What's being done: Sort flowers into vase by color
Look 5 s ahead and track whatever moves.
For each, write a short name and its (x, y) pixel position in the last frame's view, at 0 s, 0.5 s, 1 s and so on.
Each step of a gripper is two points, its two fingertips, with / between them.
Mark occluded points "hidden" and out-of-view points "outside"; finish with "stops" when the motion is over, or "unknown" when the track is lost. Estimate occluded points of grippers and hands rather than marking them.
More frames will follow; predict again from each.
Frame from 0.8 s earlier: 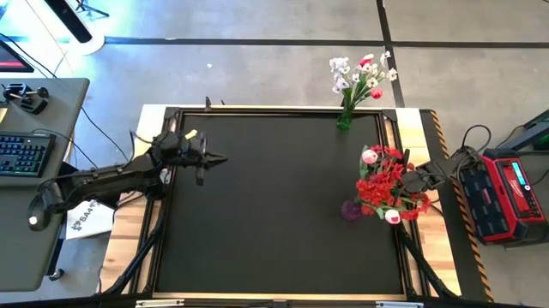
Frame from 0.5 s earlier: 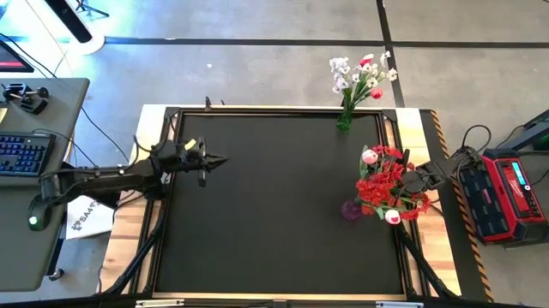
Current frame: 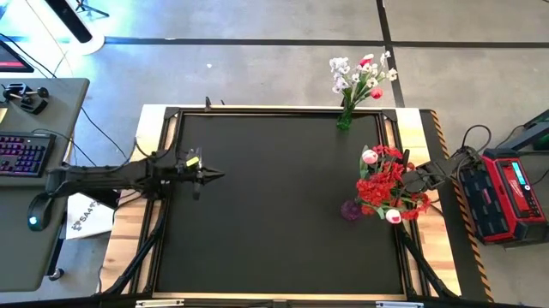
right gripper: (371, 186)/(371, 190) (370, 182)/(371, 186) (368, 168)/(367, 171) (369, 151)/(367, 153) (375, 135)/(373, 138) (368, 133)/(366, 135) (363, 134)/(361, 137) stops

